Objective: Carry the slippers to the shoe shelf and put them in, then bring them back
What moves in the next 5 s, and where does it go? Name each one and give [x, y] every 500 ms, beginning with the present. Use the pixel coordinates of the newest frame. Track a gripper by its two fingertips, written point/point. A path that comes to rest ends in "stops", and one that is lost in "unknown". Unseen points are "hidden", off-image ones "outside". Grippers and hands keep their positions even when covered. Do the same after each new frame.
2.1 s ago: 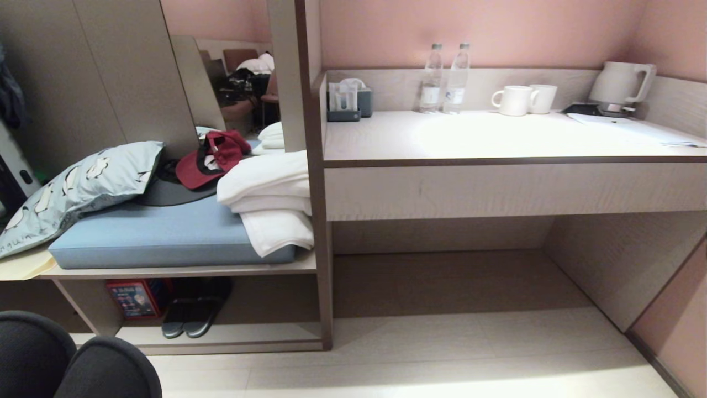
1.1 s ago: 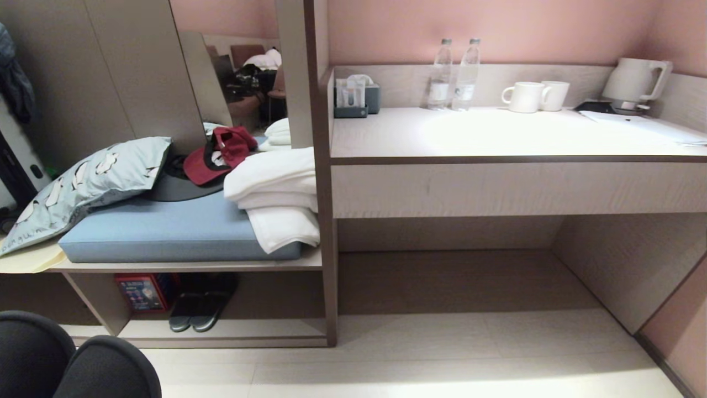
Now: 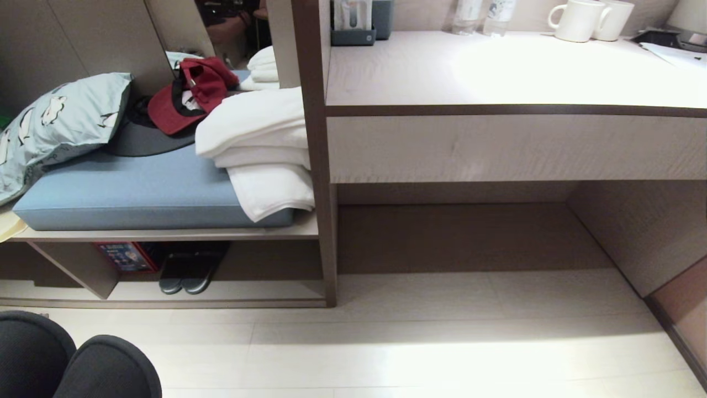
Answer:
black slipper: [9, 392] [9, 392] [9, 392] [9, 392] [9, 392] [9, 392] [9, 392] [9, 392] [13, 390] [22, 384] [30, 379]
black slipper: [104, 397] [104, 397] [104, 397] [104, 397] [104, 397] [104, 397] [104, 397] [104, 397] [104, 393] [105, 385] [106, 377]
robot's left gripper: outside outside outside outside outside outside outside outside outside outside [54, 373]/[58, 373]

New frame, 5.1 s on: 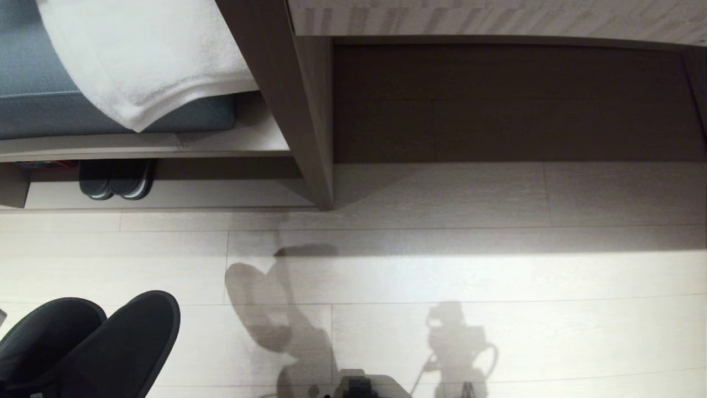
black slipper: [31, 378] [54, 371] [82, 353] [113, 331] [135, 315] [146, 292] [159, 270] [162, 252] [169, 234] [178, 218] [184, 205]
black slipper: [106, 376] [129, 369] [154, 348] [179, 325] [194, 306] [203, 281] [212, 262] [211, 246] [217, 233] [222, 219] [226, 206]
robot's left gripper: [59, 371]/[63, 370] [89, 363]/[93, 362] [117, 332]/[120, 331] [145, 307]/[148, 306] [163, 291]/[165, 291] [171, 263]/[174, 263] [187, 249]/[189, 248] [184, 228]/[186, 228] [192, 220]/[195, 220] [197, 202]/[199, 202] [201, 192]/[203, 192]

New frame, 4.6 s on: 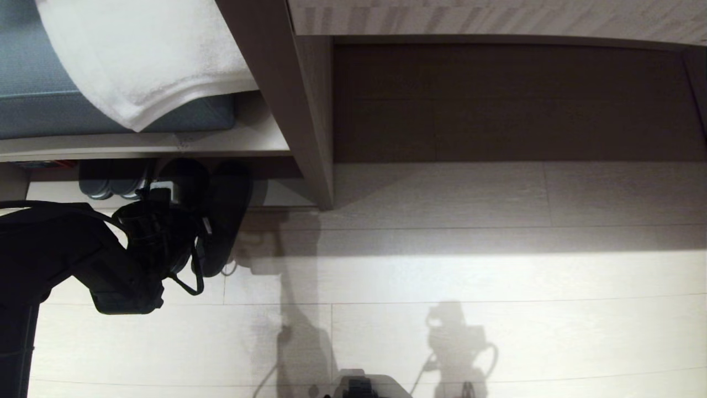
black slipper: [179, 214] [185, 202] [189, 194] stops
black slipper: [223, 216] [226, 203] [228, 195] [229, 192] stops
robot's left gripper: [197, 201]/[199, 201] [201, 190]/[203, 190] [203, 179]/[205, 179] [203, 171]/[205, 171] [197, 173]/[212, 173] [189, 174]/[220, 173] [184, 179]/[223, 179] [178, 178]/[221, 179] [172, 177]/[211, 182] [178, 198]/[180, 199] [144, 226]/[146, 227]

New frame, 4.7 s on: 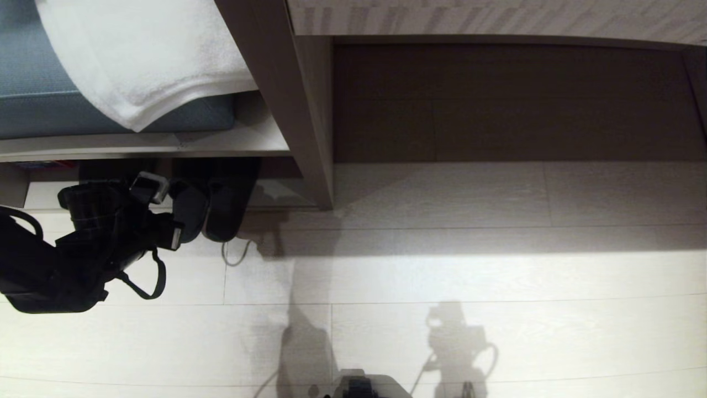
robot's left gripper: [166, 210]/[168, 210] [117, 240]/[119, 240] [78, 273]/[81, 273] [36, 352]/[40, 353] outside outside outside outside [42, 308]/[46, 308] [104, 315]/[107, 315] [138, 317]/[140, 317]

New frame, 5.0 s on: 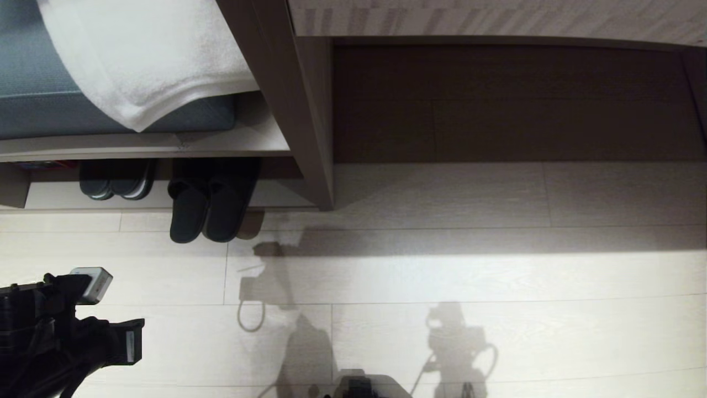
robot's left gripper: [138, 317]/[140, 317] [161, 312]/[163, 312] [174, 294]/[176, 294] [192, 275]/[194, 275] [187, 239]/[189, 239] [179, 234]/[184, 234] [173, 241]/[203, 240] [176, 236]/[214, 236] [177, 224]/[218, 224] [185, 222]/[225, 223] [184, 212]/[225, 214]

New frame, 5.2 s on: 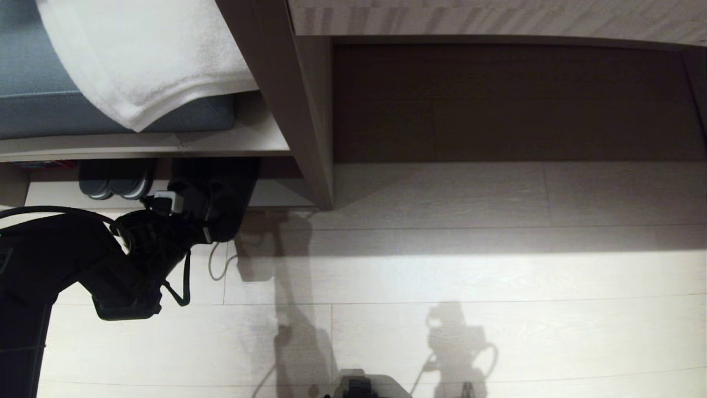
black slipper: [191, 190] [191, 190] [191, 190] [191, 190] [191, 190] [191, 190] [191, 190] [191, 190] [190, 191] [176, 196] [162, 201]
black slipper: [232, 190] [232, 190] [232, 190] [232, 190] [232, 190] [232, 190] [232, 190] [231, 190] [228, 191] [215, 197] [203, 203]
robot's left gripper: [183, 208]/[224, 209] [181, 199]/[221, 201] [184, 192]/[224, 194] [187, 187]/[226, 190] [187, 182]/[227, 185] [187, 178]/[227, 181] [192, 179]/[222, 181] [207, 181]/[209, 181] [206, 180]/[208, 180] [191, 185]/[193, 185] [168, 194]/[170, 194]

